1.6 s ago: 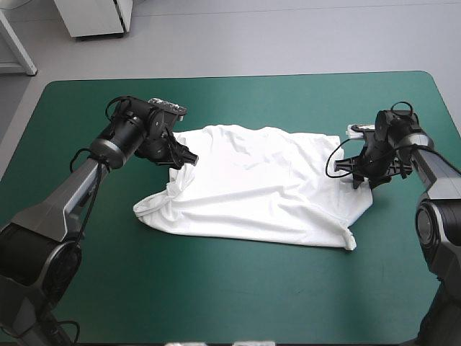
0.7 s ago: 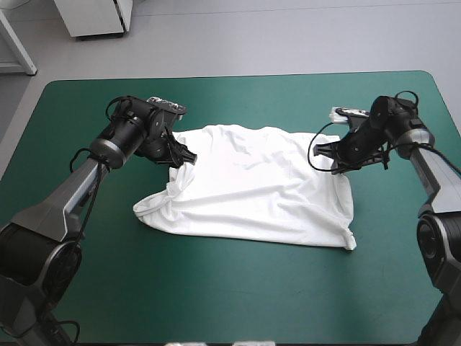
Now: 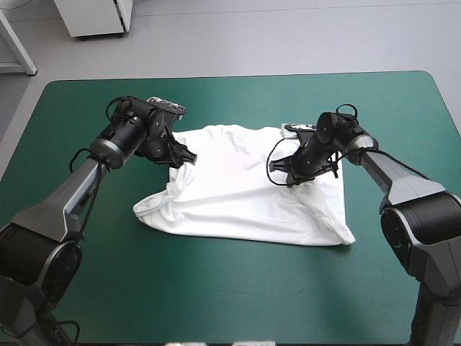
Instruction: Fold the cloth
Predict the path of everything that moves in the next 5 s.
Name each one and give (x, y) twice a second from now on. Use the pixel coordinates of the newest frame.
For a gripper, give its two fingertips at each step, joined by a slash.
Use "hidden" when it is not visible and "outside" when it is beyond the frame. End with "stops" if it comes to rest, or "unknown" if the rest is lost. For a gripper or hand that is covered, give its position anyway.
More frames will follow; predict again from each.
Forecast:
white cloth shirt: (252, 187) (252, 187) (252, 187) (252, 187) (252, 187) (252, 187) (252, 187) (252, 187) (252, 186) (252, 177) (254, 161)
left gripper: (175, 167)/(178, 167) (151, 176)/(162, 179) (132, 188)/(151, 191) (132, 204)/(151, 208) (133, 220)/(147, 223) (144, 224)/(150, 226) (147, 225)/(151, 226) (147, 225)/(151, 226) (145, 223)/(149, 224) (147, 202)/(151, 203) (154, 165)/(158, 166)
right gripper: (289, 186)/(292, 186) (307, 177)/(320, 176) (326, 181)/(348, 181) (344, 216)/(369, 218) (345, 217)/(370, 218) (344, 216)/(368, 218) (339, 226)/(361, 227) (336, 242)/(352, 242) (337, 236)/(345, 237) (340, 208)/(343, 209) (342, 168)/(345, 169)

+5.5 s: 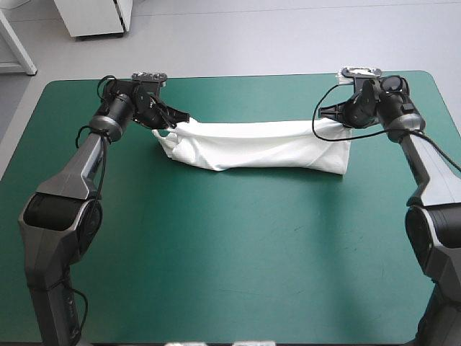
white cloth shirt: (255, 145) (254, 147) (254, 147) (254, 147) (254, 147) (254, 147) (254, 147) (254, 147) (253, 147) (250, 142) (243, 138)
left gripper: (161, 128)/(165, 129) (168, 135)/(172, 136) (165, 133)/(172, 134) (173, 133)/(183, 135) (199, 143)/(207, 144) (225, 153)/(230, 154) (231, 155)/(236, 156) (231, 155)/(236, 156) (231, 155)/(236, 156) (231, 155)/(236, 156) (218, 165)/(223, 166)
right gripper: (344, 127)/(347, 128) (334, 132)/(340, 133) (328, 128)/(341, 130) (331, 125)/(349, 127) (340, 123)/(358, 126) (350, 122)/(367, 126) (342, 133)/(362, 139) (330, 147)/(351, 154) (319, 151)/(336, 154) (314, 138)/(323, 140) (301, 128)/(305, 129)

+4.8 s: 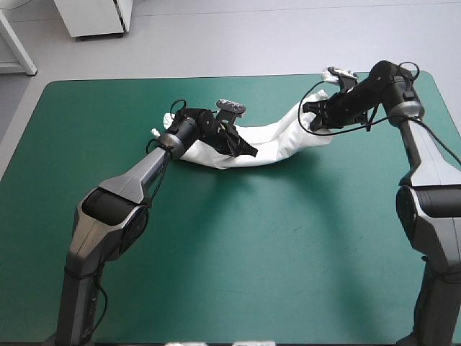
white cloth shirt: (247, 138) (235, 137) (223, 135) (212, 134) (204, 137) (199, 139) (198, 139) (198, 139) (198, 139) (198, 140) (239, 143)
left gripper: (231, 155)/(236, 156) (192, 185)/(197, 186) (153, 214)/(158, 215) (117, 241)/(123, 243) (115, 246)/(122, 248) (113, 249)/(121, 251) (114, 246)/(121, 248) (114, 244)/(122, 246) stops
right gripper: (311, 129)/(315, 130) (282, 126)/(285, 127) (252, 122)/(256, 124) (224, 120)/(228, 122) (203, 130)/(210, 131) (196, 137)/(206, 137) (216, 139)/(231, 139) (231, 143)/(248, 143) (229, 155)/(244, 156) (233, 158)/(238, 158) (277, 159)/(281, 160)

